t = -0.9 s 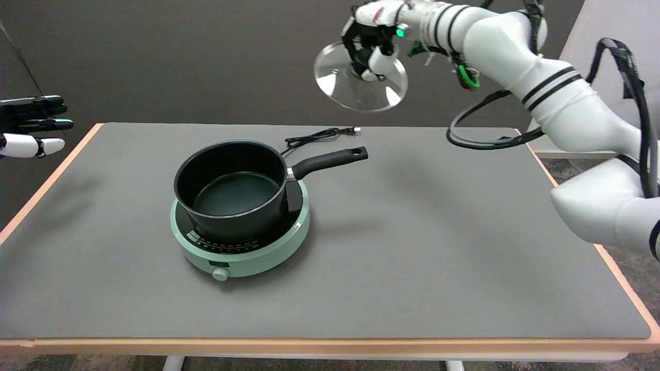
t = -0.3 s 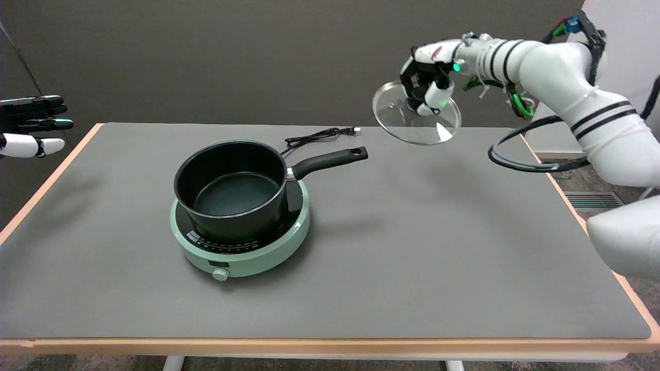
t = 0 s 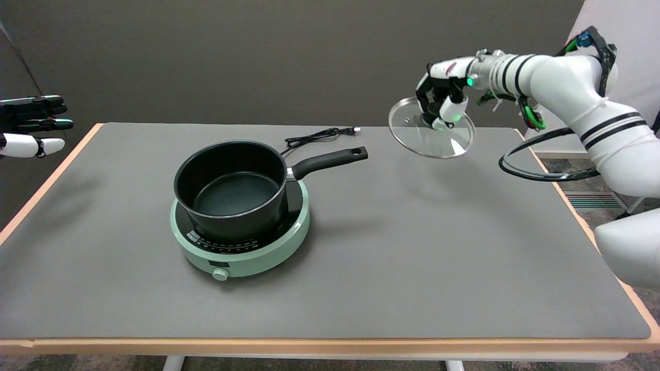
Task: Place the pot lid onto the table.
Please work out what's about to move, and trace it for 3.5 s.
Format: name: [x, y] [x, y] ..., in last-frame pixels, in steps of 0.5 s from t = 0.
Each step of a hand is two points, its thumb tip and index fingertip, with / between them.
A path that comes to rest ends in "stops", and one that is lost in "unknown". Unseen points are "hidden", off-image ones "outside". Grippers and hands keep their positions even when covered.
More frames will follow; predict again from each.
glass pot lid: [432, 127] [434, 147] [434, 166] [429, 169] [427, 171] [426, 171] [418, 170] [418, 170]
right robot hand: [437, 126]/[428, 117] [438, 145]/[429, 137] [437, 163]/[428, 155] [432, 167]/[422, 158] [431, 169]/[421, 161] [430, 170]/[420, 162] [428, 165]/[410, 148] [423, 164]/[407, 138]

